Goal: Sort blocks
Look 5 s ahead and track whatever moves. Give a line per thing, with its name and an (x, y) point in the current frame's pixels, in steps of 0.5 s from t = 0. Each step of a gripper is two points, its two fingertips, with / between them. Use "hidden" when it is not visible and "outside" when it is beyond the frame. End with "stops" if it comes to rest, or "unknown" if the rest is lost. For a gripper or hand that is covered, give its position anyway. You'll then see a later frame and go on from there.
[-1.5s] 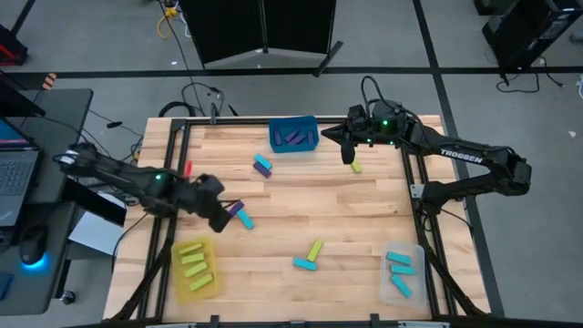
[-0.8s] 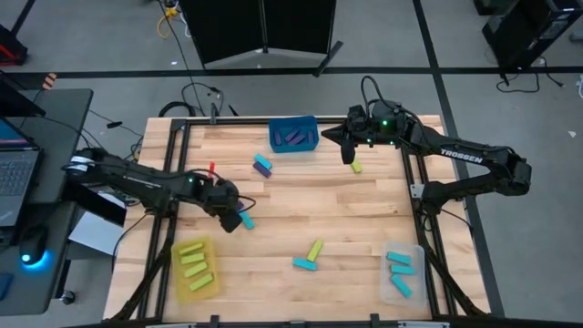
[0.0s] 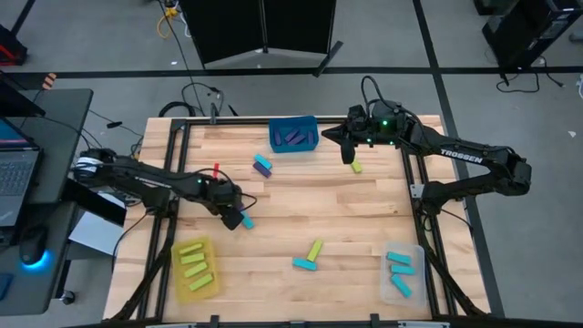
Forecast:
robot's left gripper: (226, 210)/(233, 217) (227, 208)/(233, 215) (220, 202)/(224, 206) (245, 171)/(250, 173) (279, 139)/(284, 141) (282, 140)/(287, 141) (282, 139)/(286, 141) (281, 135)/(289, 140) (286, 131)/(290, 134) (285, 140)/(287, 142) (280, 149)/(282, 151)
robot's right gripper: (322, 134)/(322, 133) (322, 133)/(322, 133) (322, 131)/(322, 130) (321, 126)/(321, 125) (321, 125)/(321, 125) (320, 128)/(320, 128) (320, 128)/(320, 127) (320, 128)/(320, 127) (321, 130)/(322, 129) (326, 144)/(326, 143) (337, 175)/(339, 173)

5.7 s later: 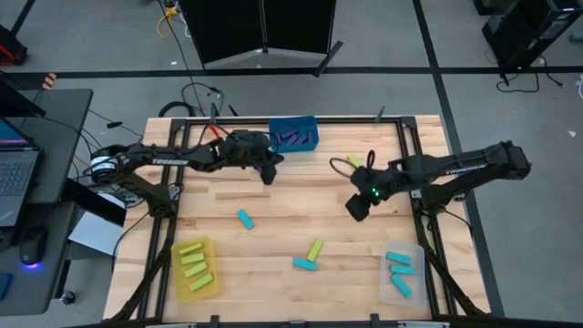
robot's left gripper: (283, 157)/(284, 159) (282, 164)/(282, 164) (273, 169)/(273, 169) (273, 180)/(273, 181) (268, 198)/(268, 199) stops
robot's right gripper: (349, 208)/(354, 203) (329, 254)/(333, 245) (310, 264)/(313, 252) (304, 257)/(308, 244) (299, 266)/(303, 254) (299, 271)/(303, 258) (299, 268)/(302, 256) (301, 270)/(303, 260) (294, 271)/(295, 264) (304, 274)/(306, 266) (363, 292)/(366, 285)

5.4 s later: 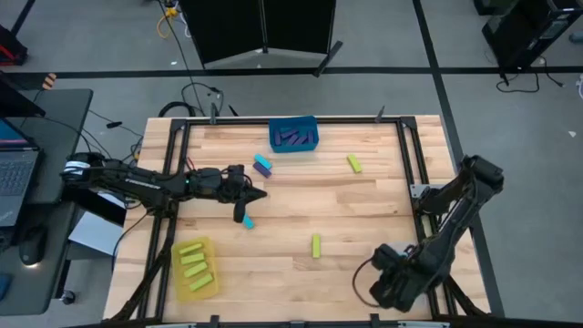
cyan block: (263, 161) (263, 161) (263, 161) (263, 161) (263, 161) (263, 161) (263, 161) (263, 161) (264, 161) (266, 157) (284, 155)
robot's left gripper: (267, 195)/(267, 195) (267, 190)/(267, 191) (267, 186)/(267, 187) (267, 184)/(267, 185) (257, 161)/(257, 161) (259, 164)/(259, 166) (265, 155)/(262, 163) (265, 156)/(263, 164) (264, 159)/(262, 166) (266, 156)/(265, 161) (284, 150)/(283, 155)
robot's right gripper: (386, 283)/(391, 278) (396, 272)/(400, 267) (398, 275)/(402, 270) (402, 277)/(407, 268) (388, 258)/(389, 257) (368, 243)/(370, 240) (365, 240)/(367, 236) (366, 241)/(368, 237) (366, 241)/(368, 238) (366, 241)/(368, 238) (341, 210)/(341, 209)

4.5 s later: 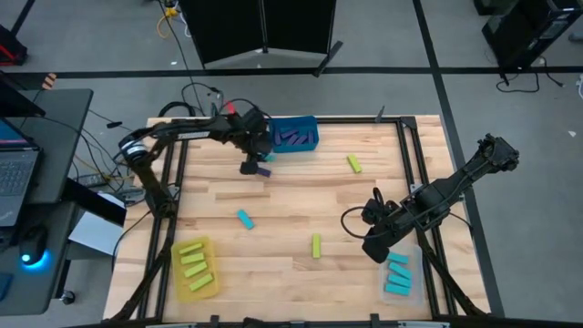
cyan block: (266, 157) (284, 155) (294, 156) (298, 156) (300, 155) (302, 155) (303, 155) (304, 155) (310, 153) (334, 186) (348, 206)
robot's left gripper: (266, 156)/(265, 161) (284, 150)/(283, 155) (297, 152)/(294, 157) (300, 156)/(297, 161) (301, 151)/(300, 156) (304, 152)/(302, 157) (304, 153)/(302, 158) (305, 154)/(303, 159) (307, 146)/(305, 157) (298, 139)/(300, 146) (291, 150)/(291, 150)
robot's right gripper: (366, 241)/(368, 238) (341, 210)/(341, 209) (313, 168)/(315, 165) (309, 158)/(317, 149) (302, 162)/(309, 153) (301, 157)/(308, 149) (299, 153)/(306, 145) (300, 148)/(303, 143) (306, 153)/(309, 147) (325, 181)/(327, 175) (361, 221)/(364, 215)

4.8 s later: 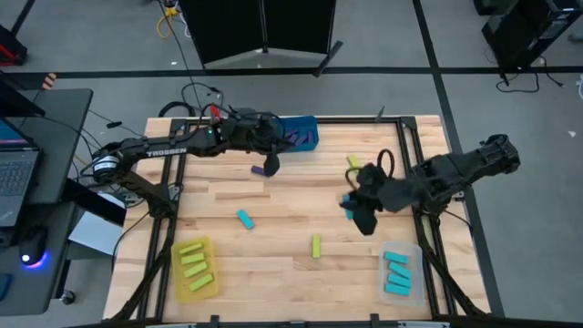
cyan block: (348, 206) hidden hidden hidden hidden (394, 274) stops
robot's left gripper: (295, 146)/(295, 146) (287, 152)/(287, 153) (287, 153)/(287, 153) (282, 154)/(282, 154) (285, 165)/(285, 165) (293, 180)/(293, 180) (296, 187)/(296, 187) (294, 179)/(294, 179) (301, 155)/(301, 155) (310, 148)/(310, 148) (313, 152)/(313, 152)
robot's right gripper: (341, 205)/(344, 199) (383, 246)/(386, 240) (391, 264)/(393, 257) (395, 267)/(398, 259) (388, 260)/(389, 260) (331, 201)/(331, 200) (310, 157)/(310, 157) (296, 175)/(296, 175) (296, 181)/(296, 181) (315, 159)/(315, 159) (303, 153)/(303, 153)

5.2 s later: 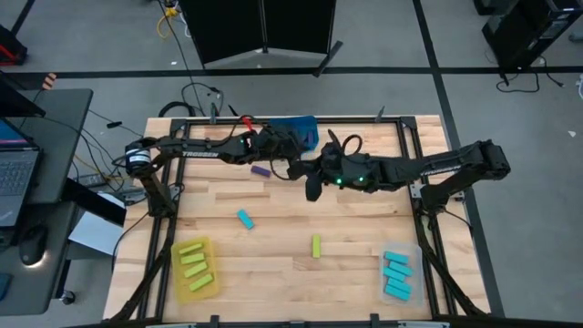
robot's left gripper: (309, 148)/(309, 148) (309, 142)/(309, 142) (311, 135)/(311, 135) (308, 147)/(308, 147) (293, 152)/(293, 152) (288, 162)/(288, 162) (290, 169)/(290, 169) (290, 161)/(290, 161) (297, 140)/(297, 140) (309, 140)/(309, 147) (310, 134)/(310, 145)
robot's right gripper: (295, 164)/(295, 163) (282, 177)/(282, 177) (300, 179)/(300, 179) (344, 177)/(345, 177) (352, 174)/(355, 172) (352, 165)/(361, 161) (348, 169)/(356, 164) (339, 165)/(344, 162) (328, 149)/(329, 144) (317, 148)/(317, 142) (314, 152)/(314, 146)

